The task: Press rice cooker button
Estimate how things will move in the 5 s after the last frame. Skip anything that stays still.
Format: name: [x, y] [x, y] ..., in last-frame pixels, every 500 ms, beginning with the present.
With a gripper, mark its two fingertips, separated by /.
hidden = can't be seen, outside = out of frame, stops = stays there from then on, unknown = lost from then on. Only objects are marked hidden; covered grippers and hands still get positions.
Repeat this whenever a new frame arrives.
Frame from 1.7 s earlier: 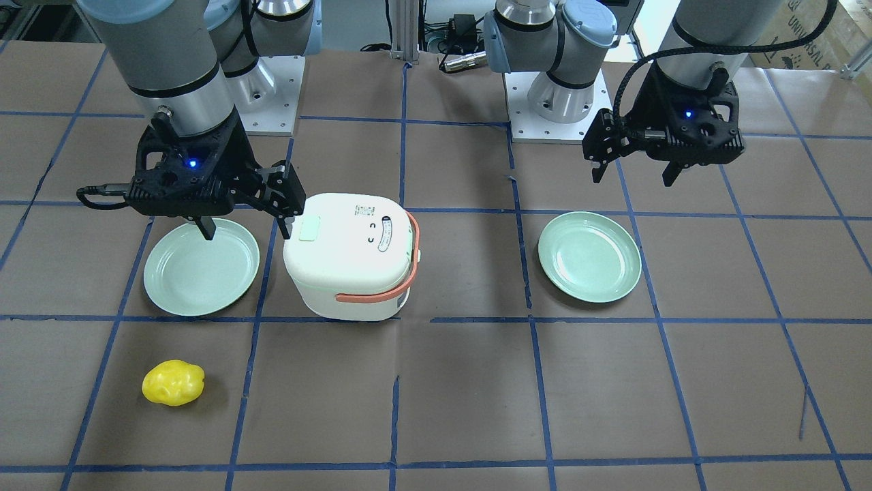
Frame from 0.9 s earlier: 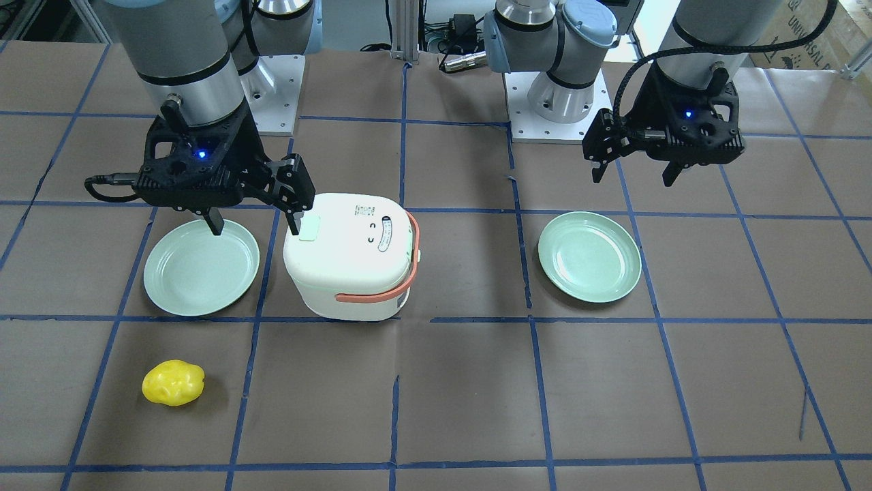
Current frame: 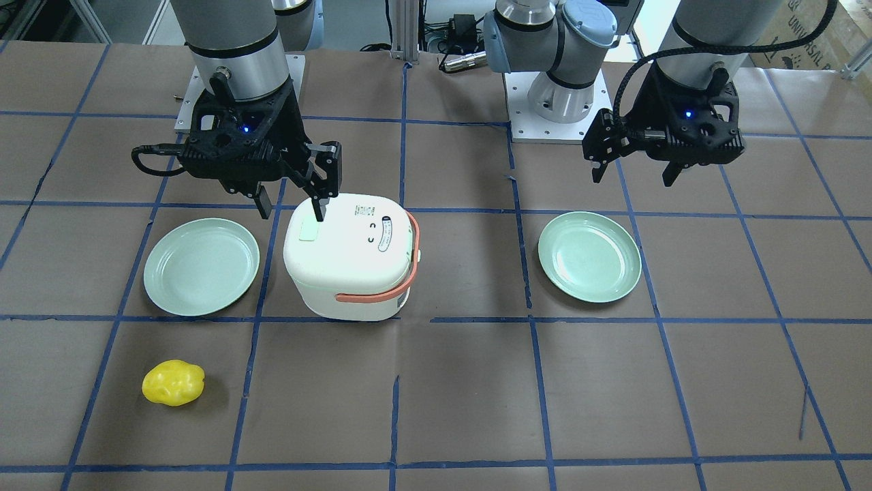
robot's right gripper: [319, 219]/[266, 216] [309, 227]/[291, 225] [307, 231]/[300, 231] [306, 231]/[303, 230] [315, 227]/[311, 227] [312, 233]/[309, 233] stops

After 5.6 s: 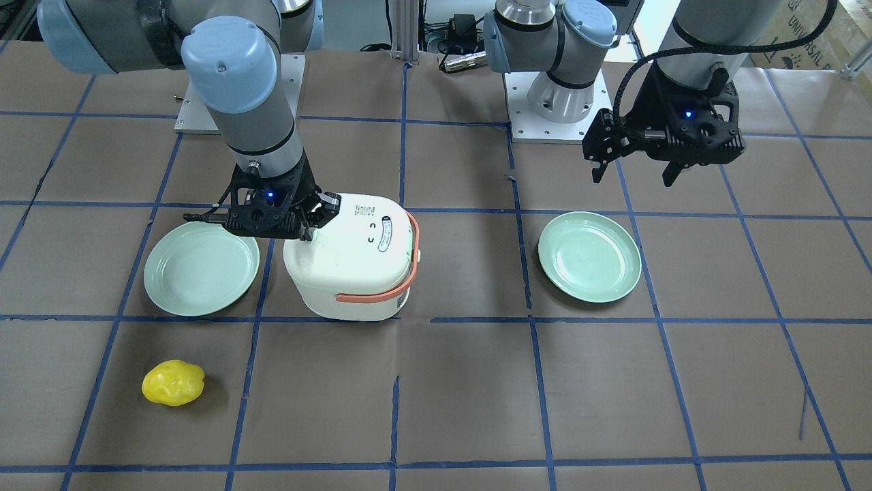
robot's right gripper: [308, 236]/[303, 236] [308, 236]/[303, 236] [308, 235]/[303, 235] [309, 235]/[304, 234] [310, 234]/[305, 234] [309, 233]/[304, 233] [306, 220]/[292, 219] [287, 222]/[228, 218] [229, 265]/[158, 263] [228, 235]/[155, 231] [257, 218]/[184, 215]

